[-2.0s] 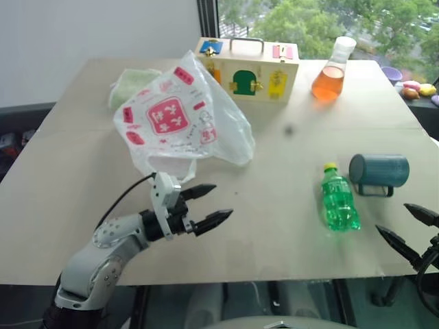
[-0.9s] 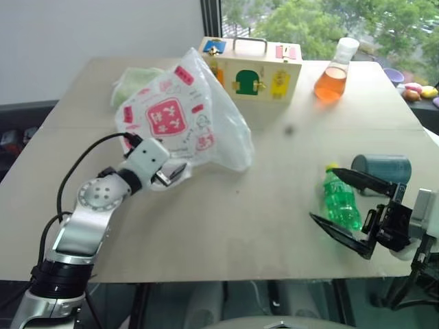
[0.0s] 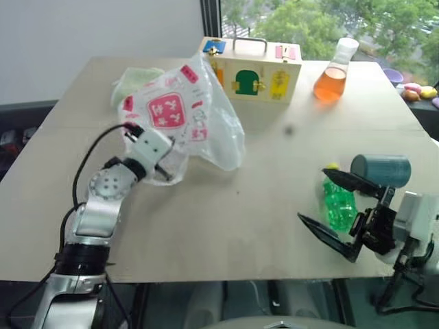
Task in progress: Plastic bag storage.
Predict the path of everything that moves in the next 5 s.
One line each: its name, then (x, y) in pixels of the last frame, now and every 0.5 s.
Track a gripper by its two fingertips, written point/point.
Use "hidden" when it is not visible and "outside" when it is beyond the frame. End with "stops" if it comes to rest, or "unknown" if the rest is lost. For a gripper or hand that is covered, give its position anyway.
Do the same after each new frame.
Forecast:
white plastic bag with red print: (182, 121) (180, 122) (178, 122) (184, 121) (195, 119) (204, 119) (199, 134) (204, 133) (205, 141) (204, 149) (206, 148)
green soda bottle: (339, 199) (338, 198) (340, 197) (331, 195) (300, 188) (246, 171) (251, 179) (226, 195) (219, 180) (212, 162) (209, 156)
left gripper: (171, 138)/(175, 141) (202, 99)/(203, 102) (175, 156)/(186, 165) (169, 142)/(172, 146) (186, 115)/(189, 118) (213, 127)/(215, 130) (209, 169)/(211, 171) (215, 134)/(216, 136) (217, 130)/(218, 132) (220, 126)/(221, 128) (221, 110)/(222, 112)
right gripper: (297, 213)/(322, 169) (320, 208)/(348, 184) (324, 204)/(350, 191) (319, 200)/(341, 188) (289, 193)/(312, 179) (237, 178)/(257, 160) (244, 186)/(259, 164) (224, 209)/(233, 180) (226, 182)/(241, 155) (228, 148)/(249, 122) (276, 154)/(305, 130)

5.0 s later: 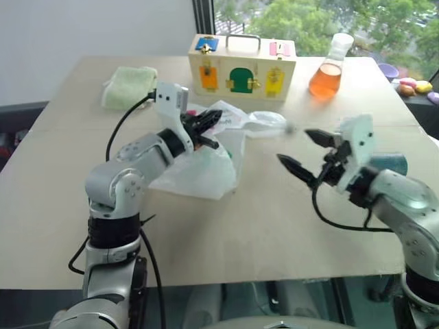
white plastic bag with red print: (206, 148) (206, 148) (206, 148) (206, 148) (205, 148) (205, 147) (206, 147) (216, 149) (232, 149) (237, 141) (239, 157)
green soda bottle: (209, 156) (209, 156) (209, 156) hidden hidden hidden hidden hidden hidden (221, 157) (216, 167)
dark teal mug: (375, 170) (376, 169) (368, 161) (299, 148) (246, 140) (207, 134) (205, 135) (206, 137) hidden (254, 145) (249, 166)
left gripper: (221, 110)/(222, 112) (232, 115)/(233, 118) (229, 112)/(230, 115) (227, 112)/(228, 114) (223, 110)/(225, 112) (221, 108)/(223, 111) (223, 114)/(224, 117) (219, 146)/(223, 155) (214, 170)/(220, 185) (209, 133)/(212, 139) (204, 160)/(206, 162)
right gripper: (276, 154)/(305, 130) (337, 189)/(362, 175) (350, 182)/(356, 179) (289, 173)/(295, 163) (242, 167)/(249, 148) (226, 156)/(243, 127) (266, 131)/(282, 115) (297, 122)/(301, 118) (325, 130)/(329, 126) (327, 138)/(331, 134) (333, 150)/(336, 146)

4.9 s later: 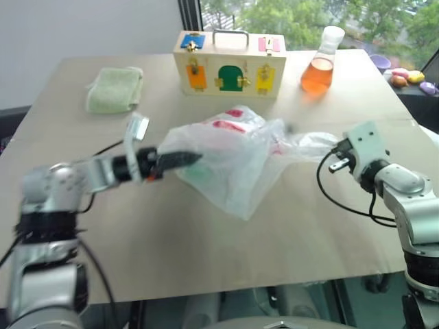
white plastic bag with red print: (237, 158) (245, 155) (245, 154) (243, 154) (243, 155) (243, 154) (242, 154) (242, 154) (241, 153) (233, 132) (230, 65)
green soda bottle: (214, 169) (221, 163) (223, 163) hidden (226, 160) (226, 160) (226, 160) (226, 160) (226, 158) (226, 143) (226, 123)
dark teal mug: (247, 165) (253, 167) (250, 171) hidden hidden hidden hidden hidden hidden (255, 147) (247, 113)
left gripper: (202, 154)/(203, 156) (215, 178)/(217, 183) (230, 182)/(232, 205) (248, 184)/(255, 210) (258, 187)/(266, 209) (268, 182)/(271, 191) (266, 178)/(274, 195) (266, 180)/(277, 195) (279, 162)/(283, 167) (245, 114)/(247, 117) (141, 0)/(145, 0)
right gripper: (333, 149)/(337, 145) (330, 154)/(333, 150) (326, 158)/(329, 154) (323, 157)/(327, 152) (320, 154)/(323, 150) (319, 153)/(322, 148) (321, 151)/(324, 147) (319, 150)/(322, 146) (317, 148)/(321, 144) (320, 131)/(324, 127) (346, 0)/(351, 0)

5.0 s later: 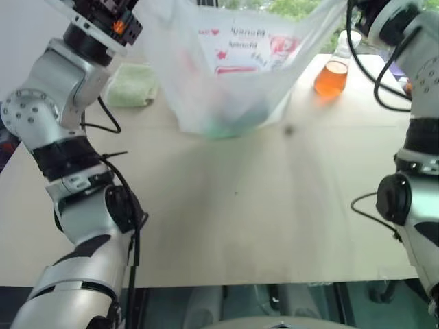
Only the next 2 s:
white plastic bag with red print: (230, 65) (257, 98) (258, 154) (261, 163) (263, 166)
green soda bottle: (226, 123) hidden (256, 162) (260, 174) (259, 172)
dark teal mug: (247, 113) (275, 111) (248, 171) (251, 186) (250, 184)
left gripper: (141, 0)/(145, 0) (181, 58)/(184, 61) (198, 159)/(203, 164) (176, 185)/(195, 196) (163, 202)/(181, 219)
right gripper: (346, 0)/(351, 0) (365, 81)/(368, 77) (319, 203)/(325, 196) (325, 216)/(344, 194) (352, 237)/(378, 211)

